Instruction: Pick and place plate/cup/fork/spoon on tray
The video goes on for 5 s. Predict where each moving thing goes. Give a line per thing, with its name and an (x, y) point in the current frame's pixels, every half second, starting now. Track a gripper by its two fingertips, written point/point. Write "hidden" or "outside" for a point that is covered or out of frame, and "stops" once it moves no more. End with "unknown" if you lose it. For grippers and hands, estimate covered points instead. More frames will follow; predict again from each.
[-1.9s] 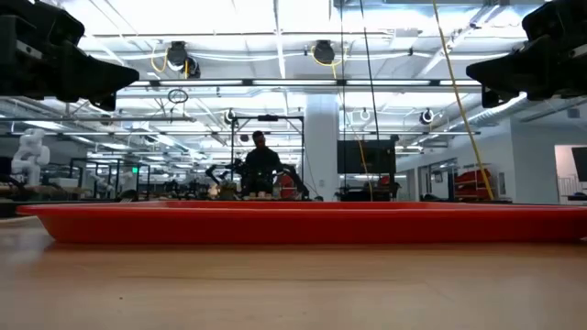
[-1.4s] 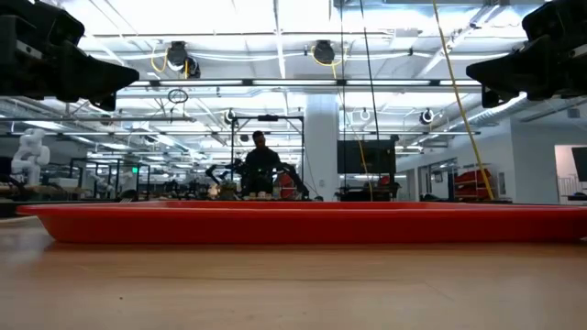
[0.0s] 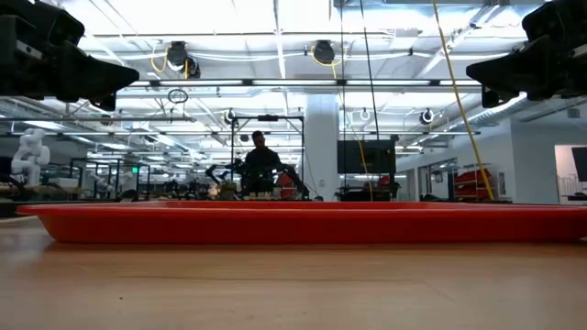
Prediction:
robot's left gripper: (137, 76)/(136, 75) (137, 76)/(136, 75) (137, 76)/(136, 75) (137, 76)/(136, 75) (137, 76)/(136, 75) (137, 75)/(136, 75) (133, 39)/(131, 38) outside outside outside outside
robot's right gripper: (467, 93)/(467, 93) (467, 93)/(467, 93) (467, 93)/(467, 93) (467, 93)/(467, 93) (467, 93)/(467, 93) (467, 93)/(467, 93) (467, 93)/(467, 93) (466, 86)/(466, 86) (466, 69)/(466, 69) (467, 4)/(467, 4) (423, 28)/(423, 28)

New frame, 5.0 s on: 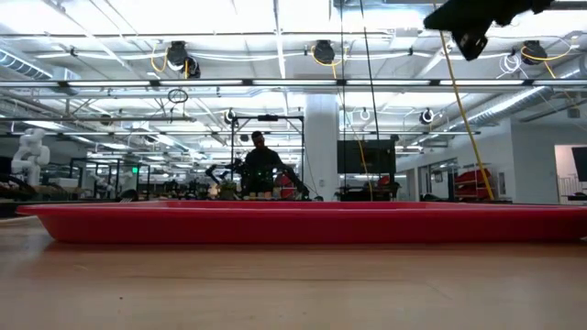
pink translucent cup: hidden hidden hidden hidden hidden hidden hidden hidden (51, 53) (130, 70) (201, 87)
robot's left gripper: outside outside outside outside outside outside outside outside outside (128, 32)/(126, 31) (200, 58)/(199, 58)
robot's right gripper: (423, 28)/(423, 28) (412, 50)/(412, 50) (407, 50)/(407, 50) (415, 59)/(415, 59) (417, 46)/(417, 46) (414, 39)/(414, 39) (414, 39)/(414, 39) (411, 41)/(411, 41) (413, 48)/(413, 48) stops

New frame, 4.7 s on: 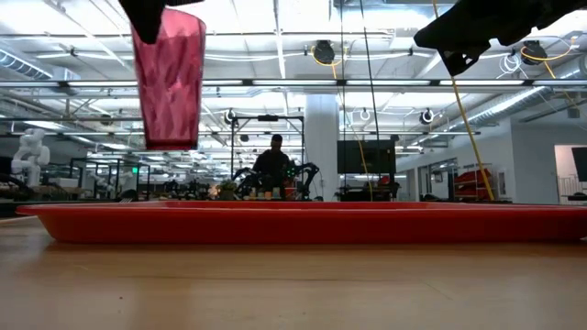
pink translucent cup: (170, 78) (221, 93) (210, 129) (202, 150) (196, 161) stops
robot's left gripper: (153, 47)/(152, 47) (208, 66)/(208, 66) (198, 103)/(198, 103) (188, 132)/(186, 132) (194, 133)/(186, 135) (203, 93)/(195, 98) (233, 6)/(229, 4) outside outside outside outside
robot's right gripper: (413, 49)/(413, 49) (413, 48)/(413, 48) (417, 68)/(417, 68) (416, 78)/(416, 78) (416, 78)/(416, 78) (414, 72)/(414, 72) (478, 8)/(478, 8) outside outside stops

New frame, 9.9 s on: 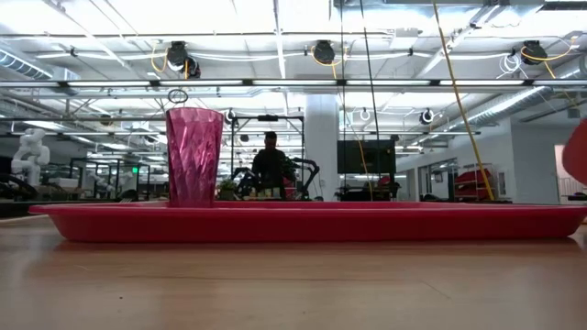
orange plate: (580, 152) (494, 116) (408, 80) (334, 66) (310, 135) (295, 174) (295, 191) (295, 201) stops
robot's left gripper: outside outside outside outside outside outside outside outside outside (141, 5)/outside (79, 108)/(88, 118)
robot's right gripper: outside outside (518, 26)/(518, 26) (376, 54)/(376, 54) (347, 137)/(347, 137) (339, 183)/(339, 183) (346, 193)/(343, 192) (349, 195)/(342, 190) (369, 129)/(360, 129) (419, 110)/(406, 111) (434, 115)/(421, 118)

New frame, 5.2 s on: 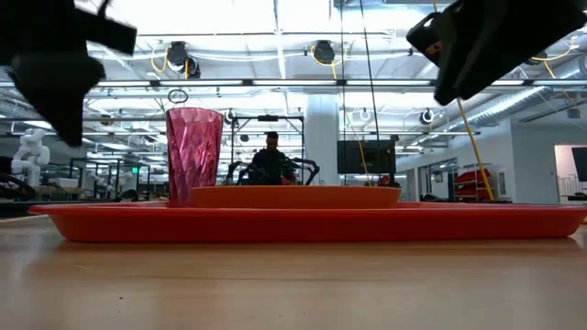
pink plastic fork: (20, 218) (20, 218) (20, 218) (20, 218) (20, 218) (22, 215) (39, 184) (109, 89) (213, 27) (301, 26) (350, 26)
robot's left gripper: (68, 135)/(78, 148) (66, 182)/(79, 193) (72, 209)/(83, 218) (71, 213)/(83, 222) (57, 223)/(73, 229) (67, 222)/(69, 223) (79, 190)/(80, 190) (154, 60)/(154, 59) outside outside outside
robot's right gripper: (451, 112)/(436, 115) (463, 107)/(446, 110) (455, 95)/(438, 100) (455, 95)/(438, 100) (454, 94)/(437, 98) (452, 90)/(435, 95) (440, 77)/(423, 82) (358, 34)/(353, 42) (336, 15)/(339, 24) (336, 17)/(343, 28) (346, 24)/(356, 31)

